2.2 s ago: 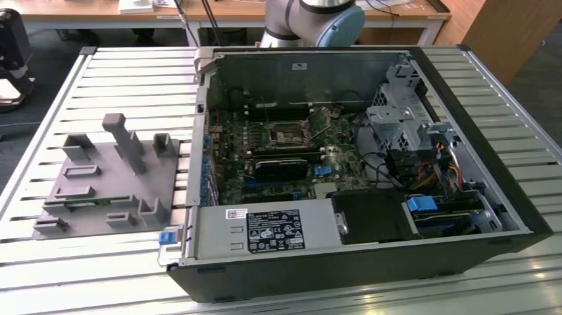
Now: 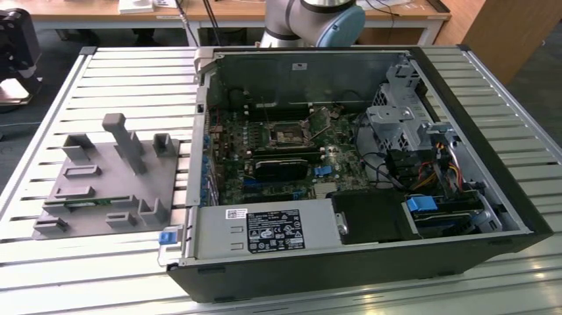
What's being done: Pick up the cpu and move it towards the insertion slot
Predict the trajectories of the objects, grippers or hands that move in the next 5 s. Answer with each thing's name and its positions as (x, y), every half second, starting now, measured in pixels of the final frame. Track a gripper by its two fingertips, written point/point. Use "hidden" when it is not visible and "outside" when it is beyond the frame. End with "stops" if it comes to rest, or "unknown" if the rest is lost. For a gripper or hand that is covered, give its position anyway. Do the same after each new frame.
square silver cpu: (10, 92) (11, 92) (12, 92) (14, 92) (16, 91) (18, 91) (21, 91) (24, 91) (27, 91) (30, 91) (34, 91)
gripper: (31, 89)/outside (32, 89)/outside (33, 89)/outside (34, 89)/outside (37, 89)/(1, 90) (40, 89)/(4, 90) (43, 88)/(6, 90) (45, 88)/(9, 90) (48, 88)/(11, 90) (51, 88)/(14, 90) (54, 88)/(18, 90)

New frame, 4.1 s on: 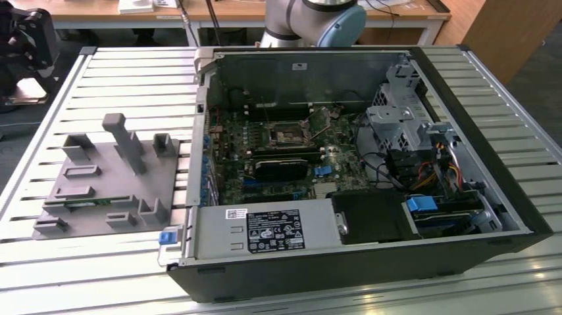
square silver cpu: (27, 91) (31, 91) (35, 91) (38, 90) (42, 90) (45, 90) (48, 90) (52, 90) (55, 89) (58, 89) (61, 89)
gripper: (48, 88)/(12, 90) (52, 88)/(15, 90) (55, 88)/(19, 90) (58, 88)/(23, 90) (62, 88)/(26, 90) (65, 88)/(29, 90) (68, 88)/(32, 89) (71, 88)/(35, 89) (74, 87)/(38, 89) (77, 87)/(41, 89) (80, 87)/(45, 89)

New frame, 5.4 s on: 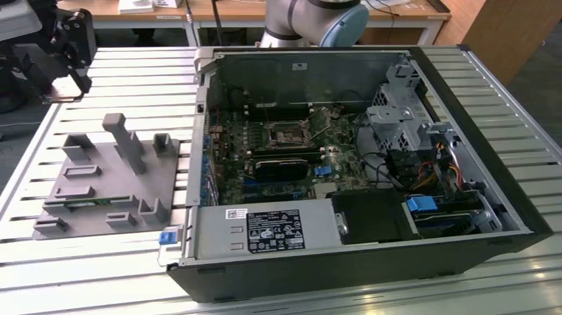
square silver cpu: (64, 89) (67, 89) (70, 88) (73, 88) (75, 88) (77, 88) (79, 88) (83, 88) (86, 88) (89, 88) (93, 88)
gripper: (83, 87)/(47, 89) (86, 87)/(50, 89) (89, 87)/(53, 89) (91, 87)/(56, 89) (94, 87)/(59, 89) (96, 87)/(61, 89) (99, 87)/(64, 88) (101, 87)/(66, 88) (105, 86)/(70, 88) (110, 86)/(75, 88) (113, 86)/(79, 88)

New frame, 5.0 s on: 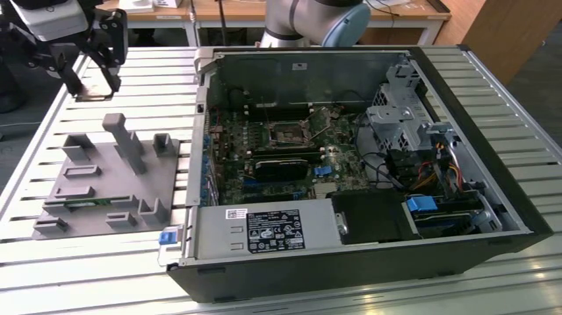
square silver cpu: (93, 88) (96, 88) (100, 88) (103, 88) (106, 88) (109, 88) (112, 87) (116, 87) (119, 87) (123, 87) (125, 87)
gripper: (113, 86)/(79, 88) (117, 86)/(82, 88) (120, 86)/(86, 88) (124, 86)/(89, 87) (126, 86)/(92, 87) (129, 86)/(95, 87) (133, 86)/(99, 87) (136, 85)/(102, 87) (139, 85)/(105, 87) (142, 85)/(108, 87) (145, 85)/(111, 87)

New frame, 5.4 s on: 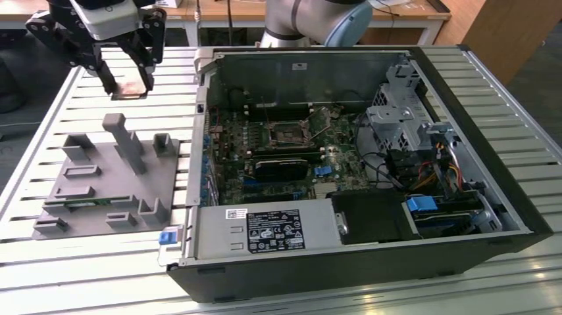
square silver cpu: (128, 87) (131, 86) (135, 86) (137, 86) (140, 86) (143, 86) (146, 86) (148, 86) (151, 86) (153, 86) (155, 86)
gripper: (147, 85)/(114, 87) (151, 85)/(117, 86) (154, 85)/(120, 86) (157, 85)/(124, 86) (160, 85)/(126, 86) (162, 84)/(129, 86) (165, 84)/(132, 86) (167, 84)/(134, 86) (169, 84)/(136, 86) (171, 84)/(138, 86) (174, 84)/(141, 86)

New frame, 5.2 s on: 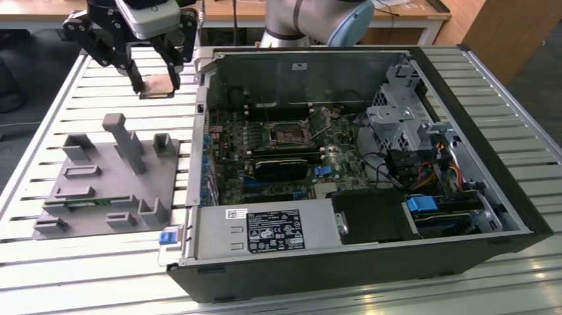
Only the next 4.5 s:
square silver cpu: (156, 86) (159, 86) (162, 86) (164, 86) (167, 85) (170, 85) (172, 85) (175, 85) stops
gripper: (174, 84)/(142, 86) (177, 84)/(144, 86) (179, 84)/(147, 86) (182, 84)/(149, 86) (184, 84)/(151, 85) (188, 84)/(155, 85) (190, 84)/(158, 85) (192, 84)/(160, 85) stops

